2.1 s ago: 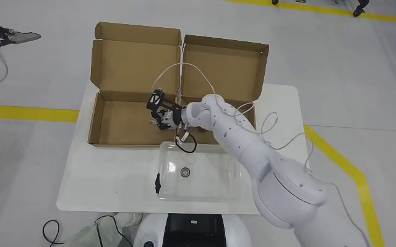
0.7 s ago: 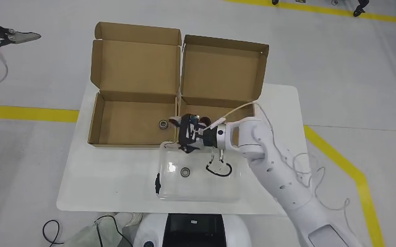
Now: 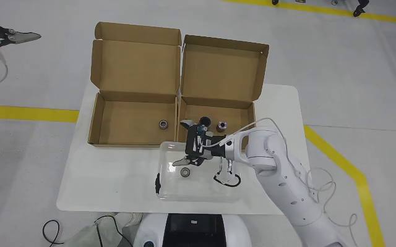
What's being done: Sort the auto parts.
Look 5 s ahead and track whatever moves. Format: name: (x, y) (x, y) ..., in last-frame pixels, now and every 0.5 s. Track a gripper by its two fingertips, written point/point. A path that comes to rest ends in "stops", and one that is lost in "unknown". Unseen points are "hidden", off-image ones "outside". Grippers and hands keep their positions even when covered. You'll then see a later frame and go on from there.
small metal bearing: (185, 172) (185, 172) hidden hidden hidden hidden hidden hidden (172, 151) (170, 134) (164, 116)
robot's right gripper: (175, 167)/(182, 122) (177, 174)/(183, 129) (183, 188)/(185, 144) (179, 183)/(182, 154) (182, 183)/(185, 162) (181, 184)/(184, 162) (182, 177)/(183, 169) (176, 173)/(177, 168) (170, 161)/(171, 155) (165, 142)/(166, 136) (163, 117)/(164, 110)

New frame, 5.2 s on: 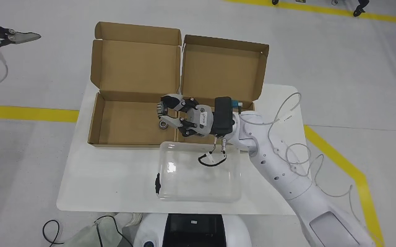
small metal bearing: (162, 109) (162, 109) (160, 111) (157, 113) (153, 115) (154, 116) hidden hidden hidden (143, 141) (143, 141)
robot's right gripper: (160, 115)/(161, 108) (160, 115)/(161, 108) (158, 116)/(159, 109) (154, 116)/(155, 110) (149, 119)/(151, 114) (150, 117)/(152, 113) (151, 120)/(153, 116) (146, 122)/(152, 110) (137, 114)/(143, 101) (151, 110)/(159, 94) (182, 115)/(193, 98)

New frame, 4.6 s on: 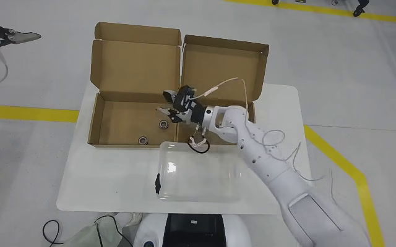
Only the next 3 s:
robot's right gripper: (156, 112)/(163, 96) (190, 117)/(205, 97) (226, 128)/(257, 105) (257, 142)/(298, 126) (272, 150)/(317, 139) stops

